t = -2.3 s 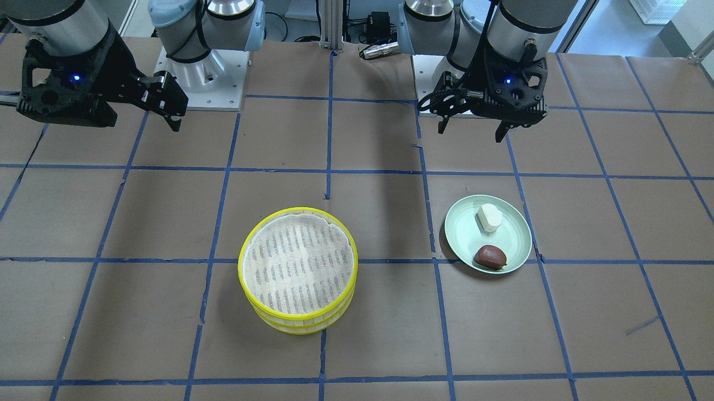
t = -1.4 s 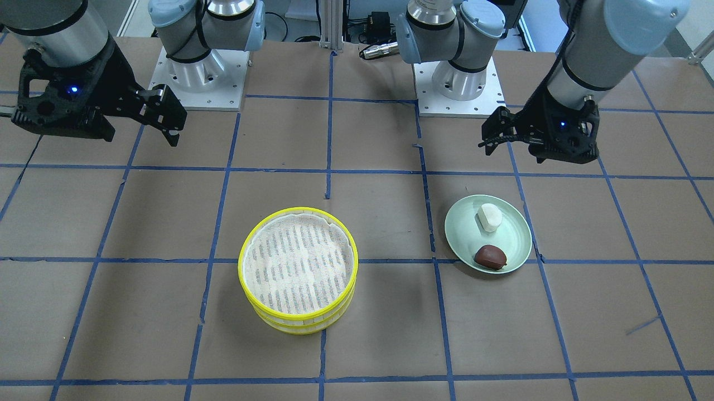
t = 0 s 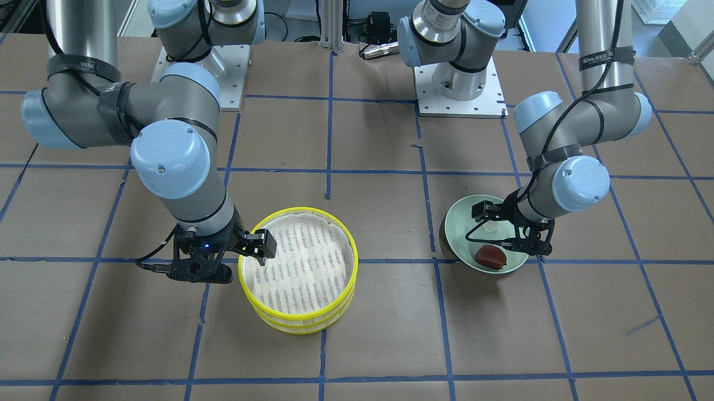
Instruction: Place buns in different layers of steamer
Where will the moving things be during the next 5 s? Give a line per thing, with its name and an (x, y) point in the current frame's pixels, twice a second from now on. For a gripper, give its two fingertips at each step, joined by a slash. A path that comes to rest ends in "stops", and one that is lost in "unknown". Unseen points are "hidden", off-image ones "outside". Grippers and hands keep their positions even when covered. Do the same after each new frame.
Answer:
white bun: (489, 217) (496, 214) (502, 212) (492, 215) (431, 239) (379, 265) (331, 292) (316, 299) (315, 297) hidden hidden
yellow-rimmed steamer layer: (298, 266) (299, 258) (299, 249) (282, 242) (215, 239) (188, 238) (185, 239) (184, 240) (198, 245) (240, 259) (281, 272)
robot's left gripper: (514, 222)/(478, 217) (502, 217)/(477, 215) (506, 219)/(501, 219) (502, 196)/(497, 195) (427, 227)/(421, 227) (342, 278)/(335, 278) (341, 280)/(306, 282) (385, 283)/(340, 280) (491, 253)/(449, 252) (509, 234)/(473, 235) (515, 240)/(479, 242)
robot's right gripper: (260, 260)/(213, 257) (267, 267)/(235, 265) (252, 265)/(247, 264) (233, 233)/(229, 233) (140, 232)/(135, 232) (123, 237)/(118, 237) (124, 237)/(120, 237) (124, 238)/(120, 238) (150, 243)/(145, 242) (214, 253)/(210, 252) (237, 258)/(234, 256)

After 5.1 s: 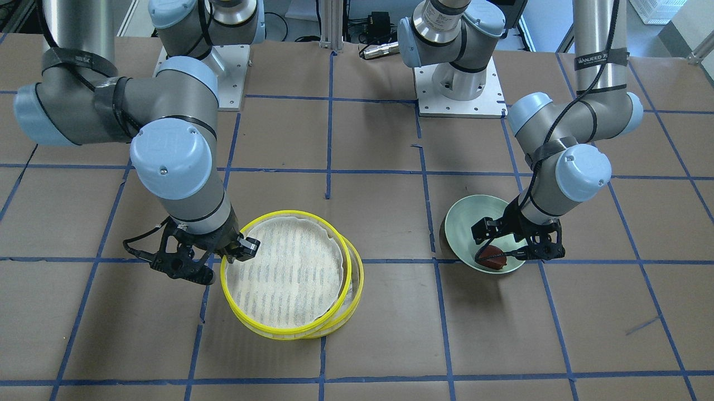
brown bun: (490, 257) (492, 258) (492, 258) (494, 259) (497, 259) (500, 257) (455, 254) (382, 264) (321, 278) (333, 275) (343, 273)
yellow-rimmed steamer layer: (287, 274) (299, 274) (302, 272) (304, 271) stops
robot's left gripper: (516, 242)/(480, 244) (513, 250)/(477, 255) (506, 253)/(473, 257) (504, 253)/(472, 254) (505, 255)/(494, 255) (518, 253)/(512, 253) (462, 249)/(457, 249) (355, 263)/(350, 264) (324, 273)/(305, 276) (337, 267)/(293, 273) (362, 258)/(314, 252)
robot's right gripper: (239, 258)/(235, 257) (247, 259)/(243, 257) (251, 258)/(247, 257) (252, 255)/(248, 254) (255, 255)/(252, 254) (258, 253)/(248, 250) (251, 241)/(206, 230) (183, 182)/(128, 173) (175, 156)/(117, 149) stops

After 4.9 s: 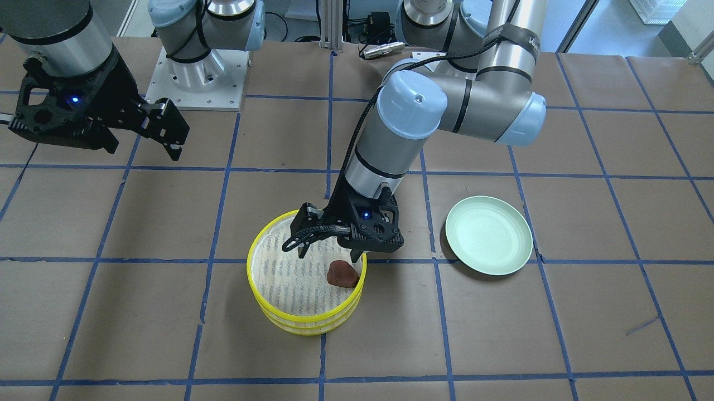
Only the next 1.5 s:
robot's left gripper: (353, 259)/(305, 255) (452, 227)/(405, 218) (504, 141)/(454, 136) (511, 124)/(462, 121)

